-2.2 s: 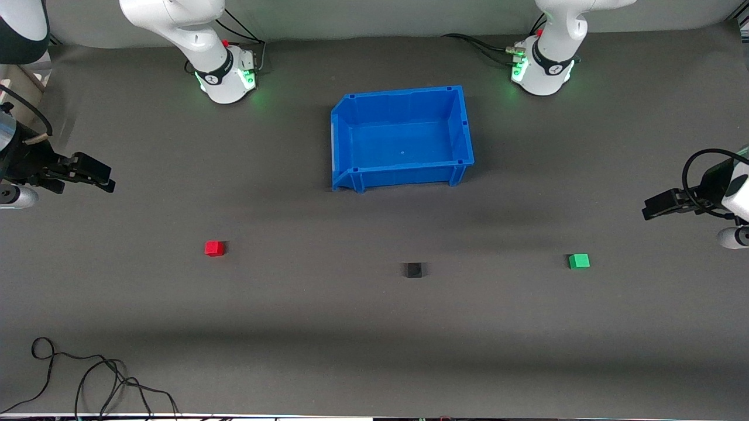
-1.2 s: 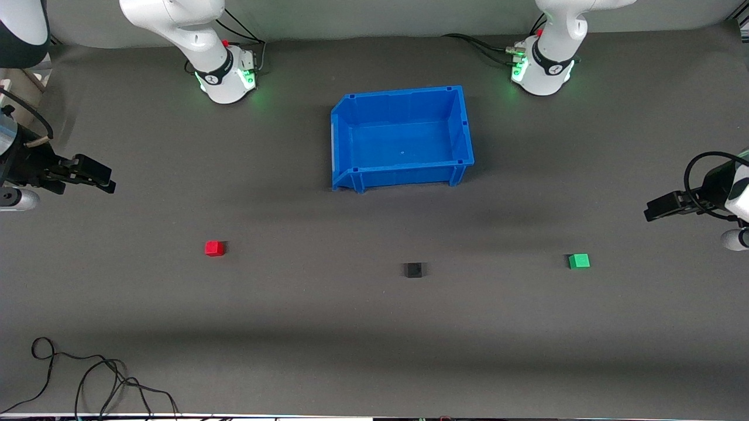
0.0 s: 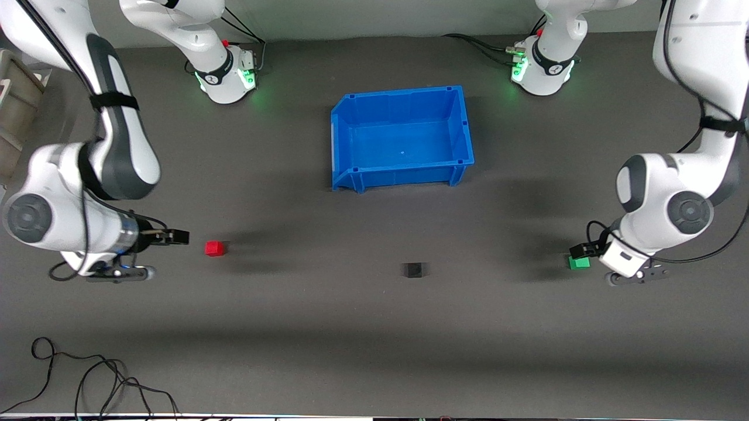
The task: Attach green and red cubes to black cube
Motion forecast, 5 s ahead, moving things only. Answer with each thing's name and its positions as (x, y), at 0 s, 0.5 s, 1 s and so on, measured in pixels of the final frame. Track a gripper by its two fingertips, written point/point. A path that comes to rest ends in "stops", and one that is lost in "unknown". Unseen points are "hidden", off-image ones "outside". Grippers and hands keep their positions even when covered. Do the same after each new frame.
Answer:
red cube: (214, 248) (214, 248) (214, 248) (215, 248) (217, 248) (217, 247) (215, 245) (230, 242) (267, 242) (307, 246) (343, 252)
green cube: (579, 261) (579, 261) (579, 261) (577, 263) (571, 269) (543, 280) (513, 290) (490, 287) (464, 279) (453, 275) (440, 273)
robot's left gripper: (576, 256)/(609, 250) (568, 268)/(596, 264) (568, 272)/(587, 269) (571, 272)/(584, 270) (571, 280)/(582, 273) (537, 292)/(541, 279) (518, 300)/(518, 286) (498, 297)/(496, 283) (467, 284)/(466, 271) (461, 285)/(460, 272) (445, 280)/(443, 267)
robot's right gripper: (151, 242)/(186, 241) (182, 254)/(214, 252) (196, 257)/(226, 255) (204, 257)/(232, 255) (210, 256)/(231, 255) (214, 257)/(226, 256) (212, 256)/(225, 256) (213, 246)/(225, 251) (279, 232)/(286, 243) (320, 235)/(322, 248) (338, 249)/(338, 263)

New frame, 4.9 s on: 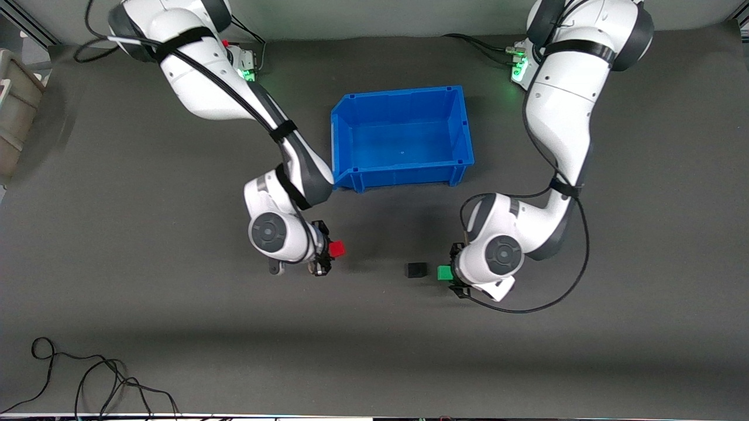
red cube: (336, 249) (358, 258) (365, 255) (367, 255) (372, 257) (376, 256) stops
green cube: (445, 272) (430, 275) (429, 274) (423, 271) (415, 270) (414, 267) (413, 263) (411, 259) stops
black cube: (415, 270) (416, 269) (416, 265) (409, 262) (400, 262) (399, 260) stops
robot's left gripper: (451, 280)/(449, 267) (437, 282)/(436, 269) (436, 282)/(435, 269) (430, 279)/(427, 266) (421, 279)/(418, 266) (415, 275)/(413, 262) (416, 269)/(414, 256) (420, 265)/(418, 252) (416, 264)/(414, 252) (414, 263)/(412, 250) (418, 276)/(415, 246)
robot's right gripper: (331, 245)/(332, 259) (353, 253)/(353, 267) (358, 250)/(358, 263) (360, 252)/(360, 265) (368, 251)/(368, 264) (375, 245)/(375, 258) (375, 248)/(375, 261) (376, 250)/(375, 262) (376, 251)/(375, 264) (376, 248)/(374, 269) (374, 246)/(372, 277)

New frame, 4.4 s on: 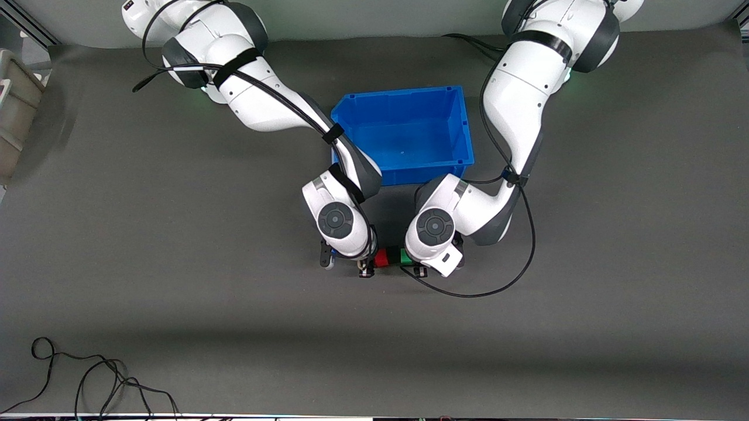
robot's left gripper: (414, 262)/(412, 250) (416, 271)/(413, 247) (449, 281)/(454, 249) (514, 279)/(533, 247) (569, 221)/(607, 210) (612, 188)/(654, 182) (622, 185)/(668, 181) (640, 189)/(686, 193) (633, 193)/(679, 195) (634, 183)/(682, 183) (633, 182)/(681, 181)
robot's right gripper: (375, 251)/(374, 266) (375, 244)/(373, 275) (361, 250)/(359, 283) (302, 222)/(312, 259) (197, 174)/(228, 203) (118, 177)/(158, 188) (102, 186)/(145, 188) (75, 191)/(115, 189) (71, 192)/(115, 187) (78, 192)/(124, 184) (74, 190)/(120, 182)

